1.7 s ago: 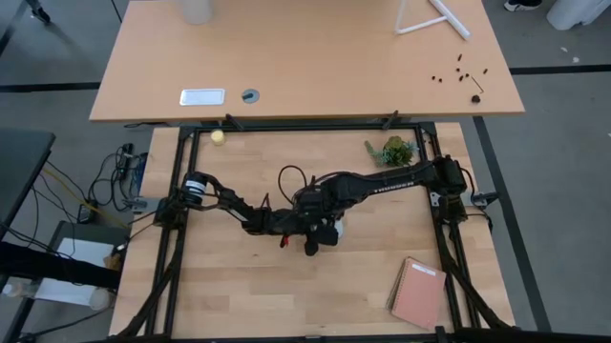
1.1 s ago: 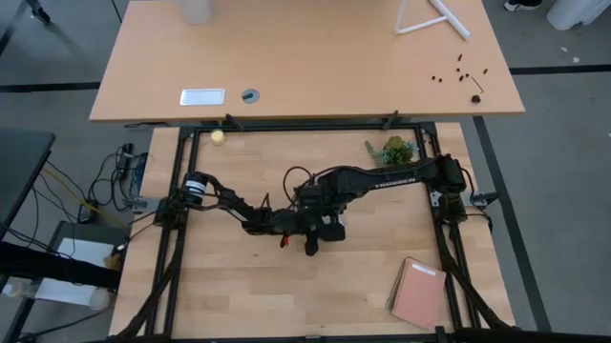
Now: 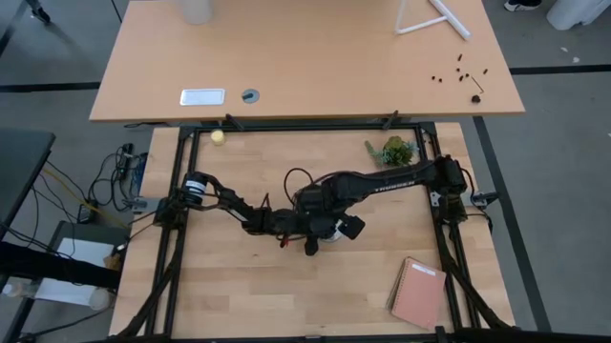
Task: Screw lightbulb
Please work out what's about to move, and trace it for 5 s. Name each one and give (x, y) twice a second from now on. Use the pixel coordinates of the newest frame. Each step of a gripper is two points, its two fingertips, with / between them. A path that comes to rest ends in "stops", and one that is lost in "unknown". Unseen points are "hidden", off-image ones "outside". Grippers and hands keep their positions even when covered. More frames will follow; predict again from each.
robot's right gripper: (338, 228)/(319, 213) (338, 228)/(319, 213) (336, 226)/(322, 215) (328, 230)/(322, 213) (323, 227)/(328, 210) (336, 229)/(315, 213) (334, 228)/(322, 218) (321, 230)/(324, 213) (320, 233)/(322, 213) (335, 230)/(316, 214) (338, 226)/(321, 216)

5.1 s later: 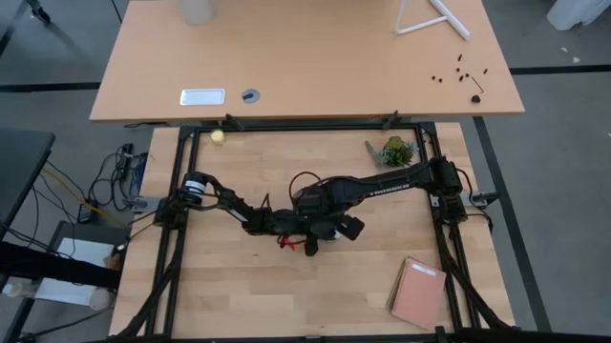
robot's right gripper: (336, 226)/(322, 216) (325, 231)/(325, 213) (320, 234)/(324, 215) (319, 231)/(318, 206) (332, 215)/(335, 190) (334, 228)/(337, 205) (332, 241)/(332, 218) (339, 241)/(342, 218) (330, 242)/(331, 219) (336, 238)/(340, 215) (329, 237)/(332, 214)

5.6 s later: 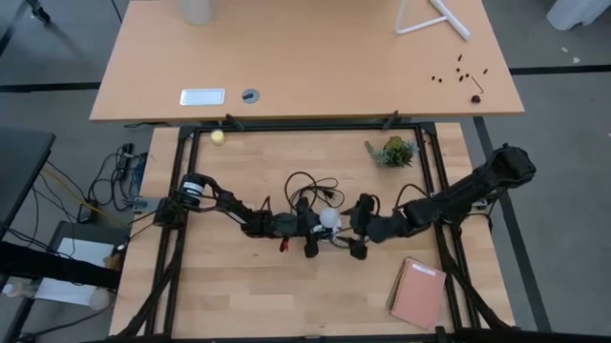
robot's right gripper: (336, 237)/(340, 214) (330, 247)/(331, 224) (333, 241)/(337, 219) (328, 243)/(330, 220) (337, 247)/(340, 224) (340, 236)/(341, 212) (328, 239)/(326, 215) (329, 236)/(325, 216) (328, 233)/(326, 217) (324, 230)/(331, 215) (320, 221)/(334, 213)

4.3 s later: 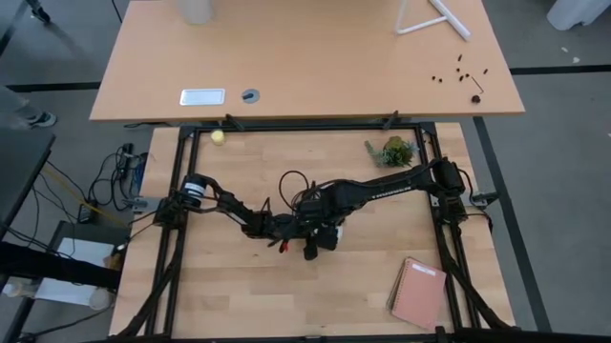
robot's right gripper: (325, 231)/(329, 216) (321, 225)/(333, 214) (318, 221)/(331, 207) (325, 219)/(335, 198) (335, 235)/(342, 215) (331, 233)/(333, 213) (341, 257)/(336, 236) (342, 235)/(342, 215) (342, 235)/(340, 215) (335, 240)/(333, 219) (338, 238)/(336, 217)

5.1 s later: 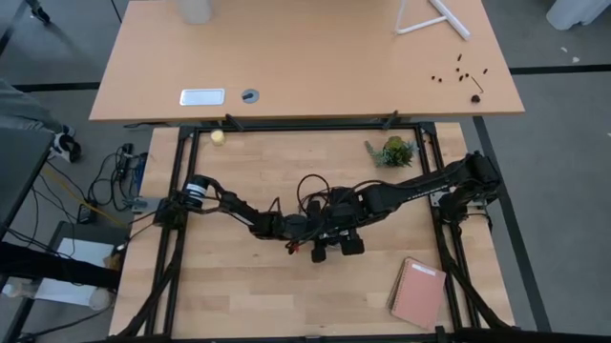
robot's right gripper: (339, 237)/(336, 218) (335, 226)/(336, 208) (329, 220)/(339, 206) (324, 222)/(334, 205) (332, 235)/(326, 212) (344, 242)/(327, 225) (344, 241)/(327, 226) (344, 242)/(328, 226) (340, 240)/(331, 227) (334, 237)/(335, 221) (326, 236)/(336, 223)

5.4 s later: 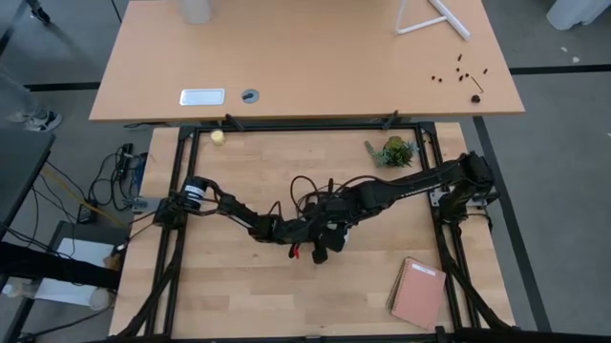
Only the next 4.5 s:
robot's right gripper: (327, 236)/(334, 218) (329, 233)/(335, 212) (336, 236)/(341, 213) (343, 245)/(348, 222) (341, 242)/(346, 221) (331, 241)/(337, 220) (340, 228)/(350, 209) (340, 237)/(348, 217) (332, 237)/(339, 216) (330, 234)/(338, 214)

